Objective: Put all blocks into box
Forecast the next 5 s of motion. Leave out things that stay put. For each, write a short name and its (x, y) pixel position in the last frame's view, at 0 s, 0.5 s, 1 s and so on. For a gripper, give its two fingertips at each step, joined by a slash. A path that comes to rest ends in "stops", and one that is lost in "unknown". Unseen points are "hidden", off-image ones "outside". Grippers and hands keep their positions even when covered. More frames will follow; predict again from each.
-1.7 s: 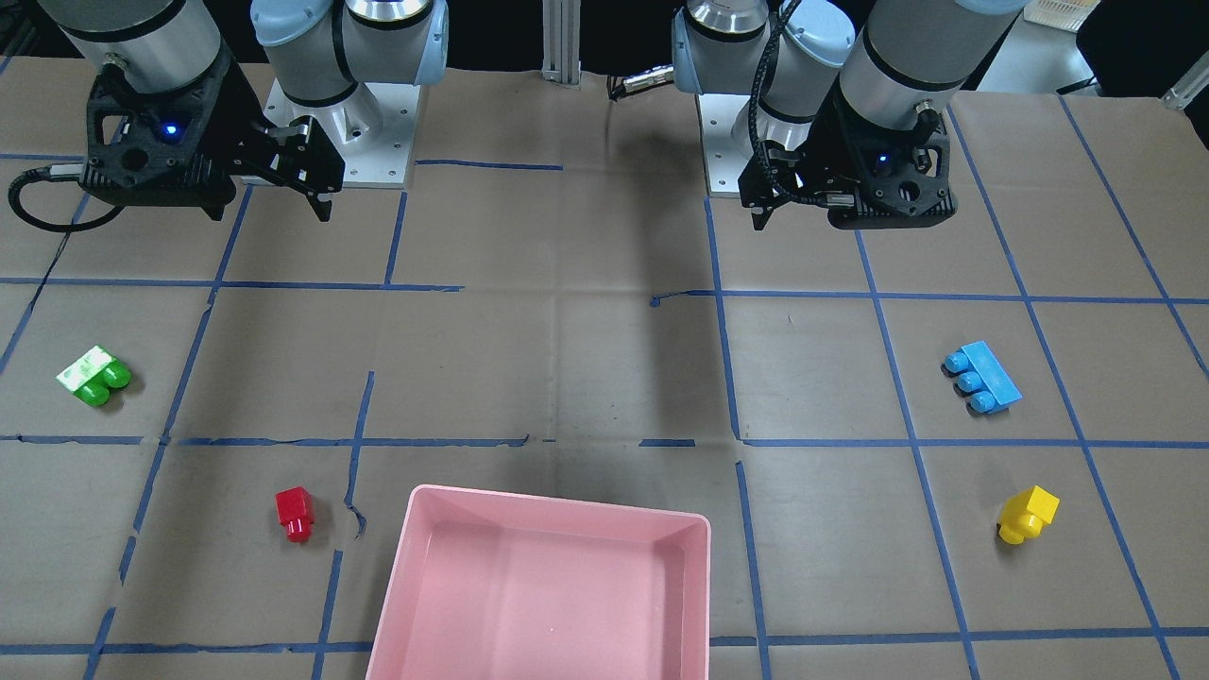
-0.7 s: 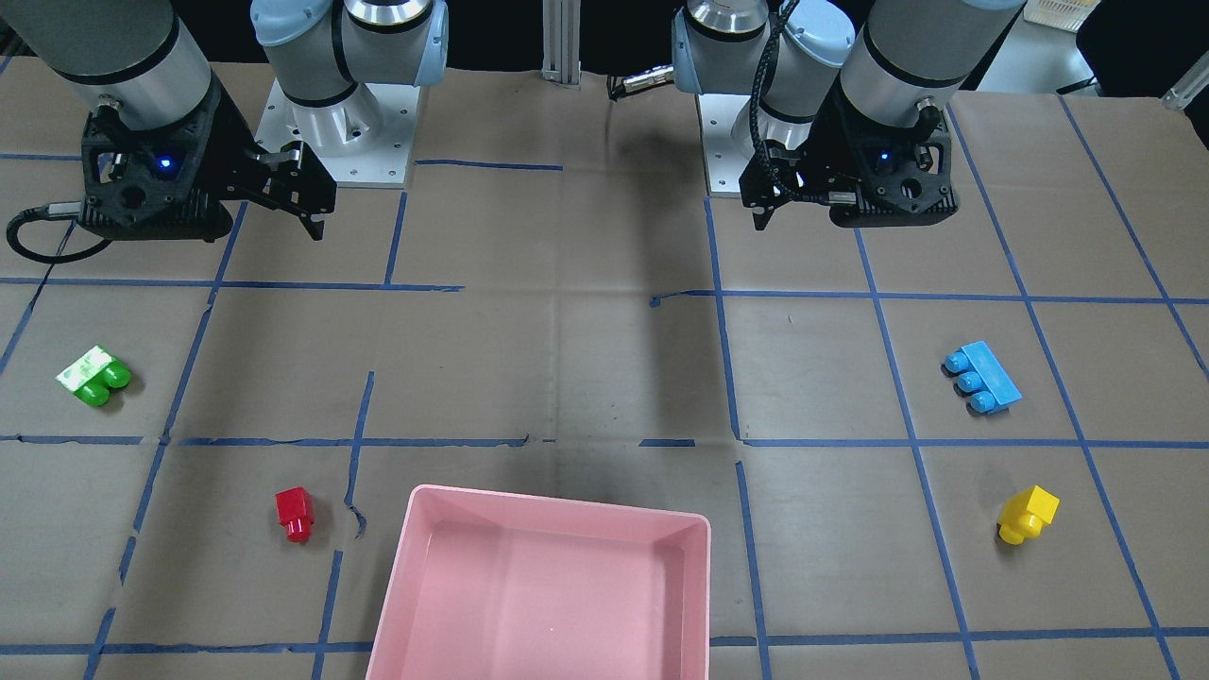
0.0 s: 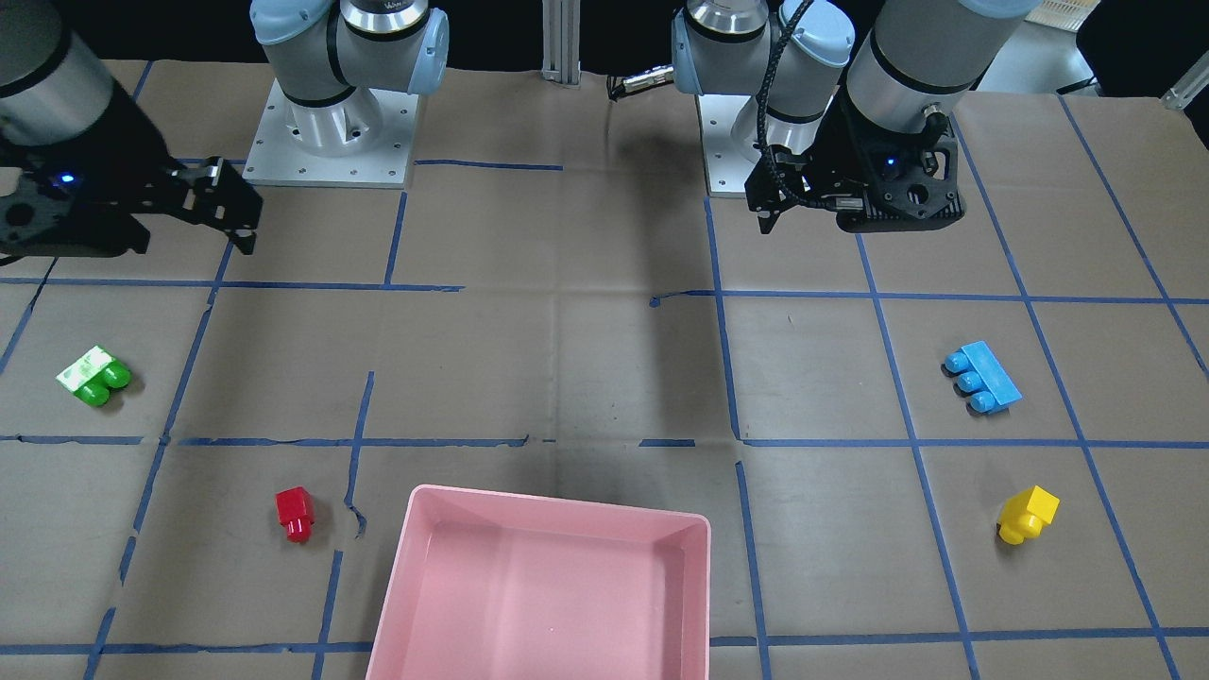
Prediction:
robot's left gripper: (849, 226)/(765, 230) (863, 223)/(778, 226) (970, 244)/(897, 255) (1043, 294)/(988, 314) (1053, 348)/(1005, 373) (1056, 382)/(1009, 408) (1044, 396)/(997, 422) (1022, 388)/(976, 413) (1006, 379)/(961, 403) (1004, 379)/(959, 403) (991, 382)/(962, 398)
robot's right gripper: (254, 248)/(156, 247) (144, 279)/(47, 274) (4, 329)/outside outside (10, 370)/outside (68, 384)/(16, 345) (94, 387)/(48, 349) (103, 390)/(59, 351) (116, 386)/(73, 349) (113, 386)/(78, 355) (110, 385)/(81, 359)

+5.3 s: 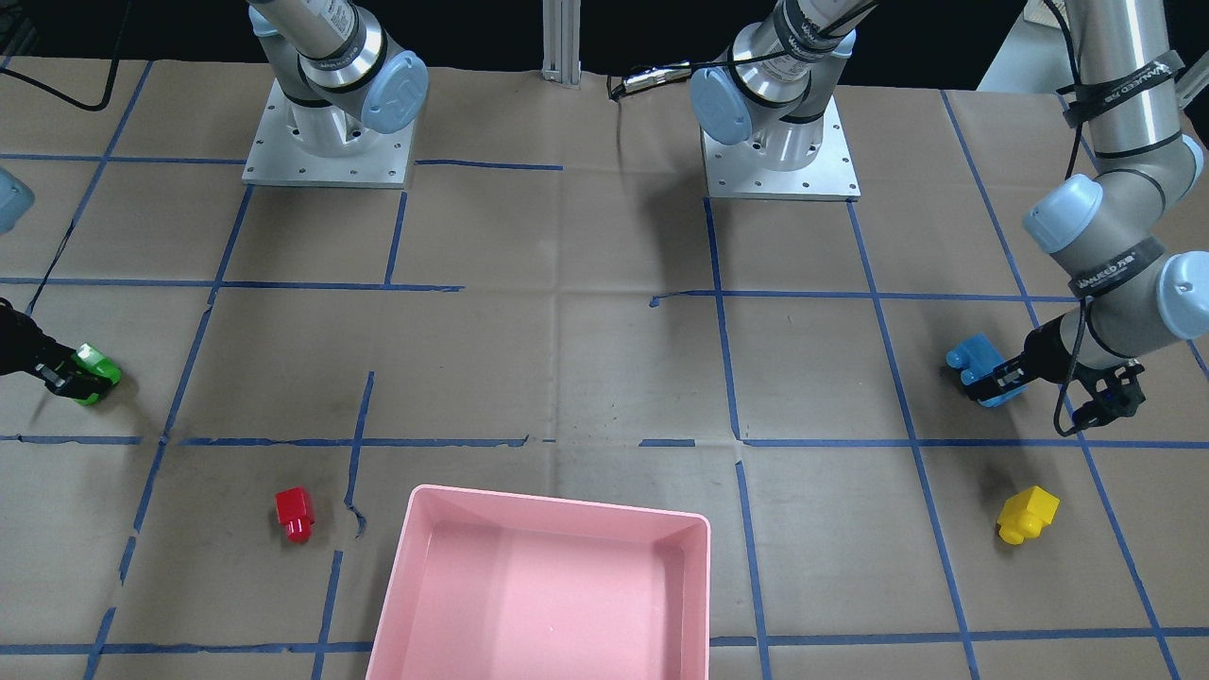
green block: (87, 374) (44, 399) (32, 420) (84, 433) (136, 446) (148, 456) (160, 465) (156, 495) (144, 535) (132, 574) (128, 587)
blue block: (984, 370) (950, 403) (878, 448) (728, 516) (578, 584) (570, 615) (562, 647) (559, 657) stops
robot's left gripper: (1000, 377)/(971, 394) (998, 394)/(970, 412) (907, 447)/(877, 472) (716, 504)/(683, 542) (603, 592)/(567, 640) (597, 608)/(558, 661) (642, 577)/(585, 634) (828, 531)/(750, 556) (987, 483)/(901, 471) (1058, 466)/(980, 435) (1071, 480)/(996, 447)
robot's right gripper: (97, 387)/(68, 361) (43, 411)/(11, 383) (47, 430)/(0, 408) (155, 434)/(95, 422) (183, 433)/(122, 424) (185, 434)/(124, 425) (195, 443)/(133, 435) (260, 510)/(195, 508) (406, 570)/(364, 570) (466, 587)/(428, 588) (465, 587)/(416, 589)

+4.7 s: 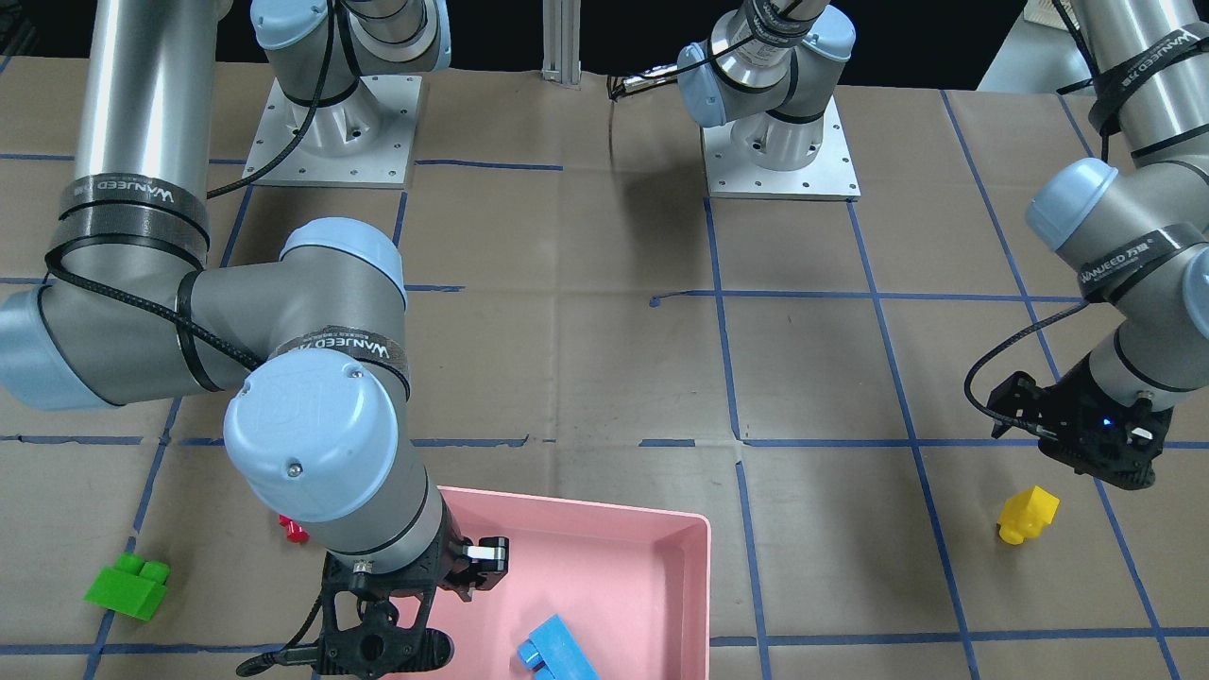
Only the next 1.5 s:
robot's left gripper: (1067, 467)/(992, 434) (1064, 483)/(988, 453) (1001, 480)/(921, 465) (916, 484)/(835, 481)
robot's right gripper: (467, 588)/(429, 589) (463, 587)/(397, 589) (386, 528)/(285, 521) (364, 419)/(267, 408)

